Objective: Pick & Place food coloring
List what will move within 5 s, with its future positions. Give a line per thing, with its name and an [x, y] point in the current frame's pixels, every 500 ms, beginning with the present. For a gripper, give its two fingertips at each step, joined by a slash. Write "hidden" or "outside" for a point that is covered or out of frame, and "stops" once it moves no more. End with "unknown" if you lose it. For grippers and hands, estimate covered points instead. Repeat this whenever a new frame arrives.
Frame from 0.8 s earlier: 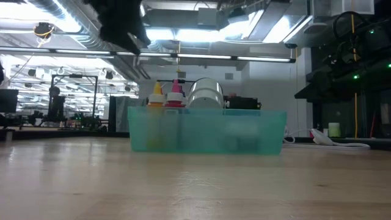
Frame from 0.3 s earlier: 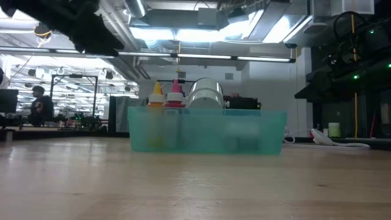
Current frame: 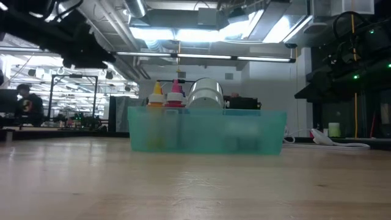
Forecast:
robot's left gripper: [109, 67]/[117, 61] [112, 79]/[115, 74] [110, 78]/[114, 75] [107, 68]/[112, 64] stops

